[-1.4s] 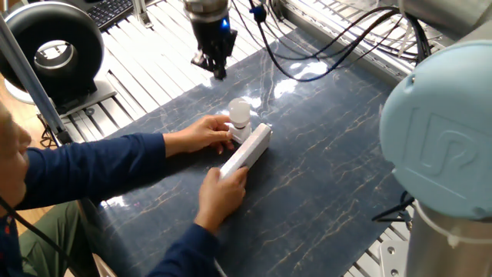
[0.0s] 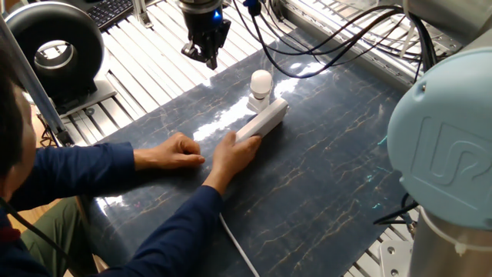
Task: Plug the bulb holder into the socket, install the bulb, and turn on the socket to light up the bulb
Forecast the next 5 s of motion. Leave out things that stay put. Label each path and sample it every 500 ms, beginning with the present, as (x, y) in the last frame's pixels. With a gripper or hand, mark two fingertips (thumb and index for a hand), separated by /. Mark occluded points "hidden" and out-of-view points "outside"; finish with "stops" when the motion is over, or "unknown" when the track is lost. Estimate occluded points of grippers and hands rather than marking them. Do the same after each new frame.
hand on the left: (204, 160)/(199, 152) (204, 160)/(199, 152) (204, 161)/(199, 153) (204, 161)/(198, 154) (200, 174)/(194, 165) (195, 187)/(191, 177) stops
gripper: (212, 67)/(213, 66) (211, 67)/(212, 67) (211, 67)/(211, 67) (206, 71)/(206, 71) (196, 81)/(196, 81) (197, 102)/(197, 101) (208, 126)/(208, 126) (218, 135)/(218, 134) (222, 140)/(222, 139) (223, 142)/(223, 142) (225, 145)/(225, 145)

